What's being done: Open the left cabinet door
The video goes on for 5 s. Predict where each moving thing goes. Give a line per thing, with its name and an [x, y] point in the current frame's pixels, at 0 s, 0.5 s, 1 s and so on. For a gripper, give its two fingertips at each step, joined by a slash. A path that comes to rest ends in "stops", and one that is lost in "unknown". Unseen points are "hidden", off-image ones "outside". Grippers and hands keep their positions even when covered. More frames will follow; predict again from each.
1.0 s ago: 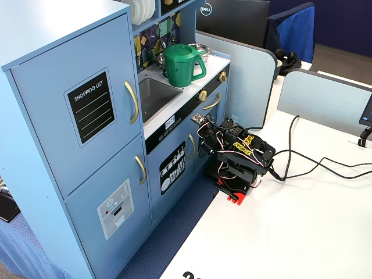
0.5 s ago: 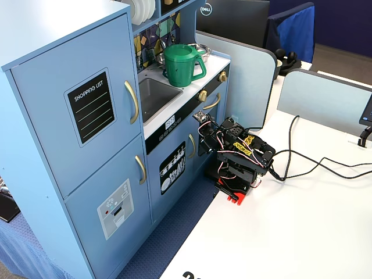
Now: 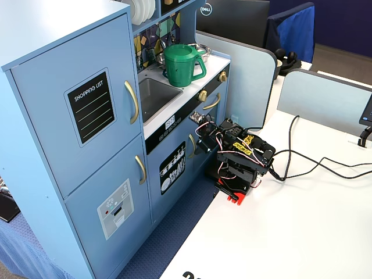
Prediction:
blue cabinet door with shopping list: [83, 103] [83, 103] [83, 103] [83, 103] [84, 103] [88, 105] [97, 109] [95, 108] [95, 108] [103, 115] [106, 120]
black robot gripper: [191, 156]/[190, 156] [177, 121]/[176, 123] [159, 103]/[158, 112] [146, 102]/[145, 115] [137, 103]/[136, 119] [133, 108]/[134, 125] [144, 124]/[146, 142] [163, 112]/[166, 130] [158, 104]/[159, 119] [158, 122]/[160, 140] [172, 134]/[174, 147]

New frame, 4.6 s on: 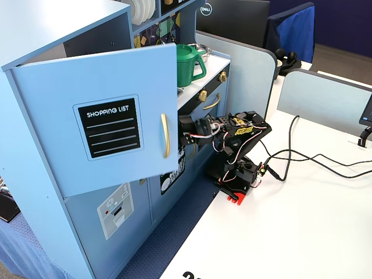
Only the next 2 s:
blue cabinet door with shopping list: [105, 117] [107, 121] [108, 126] stops
black robot gripper: [158, 127]/[161, 146] [176, 136]/[177, 147] [194, 146]/[193, 149] [206, 158]/[205, 158] [200, 160]/[199, 160]

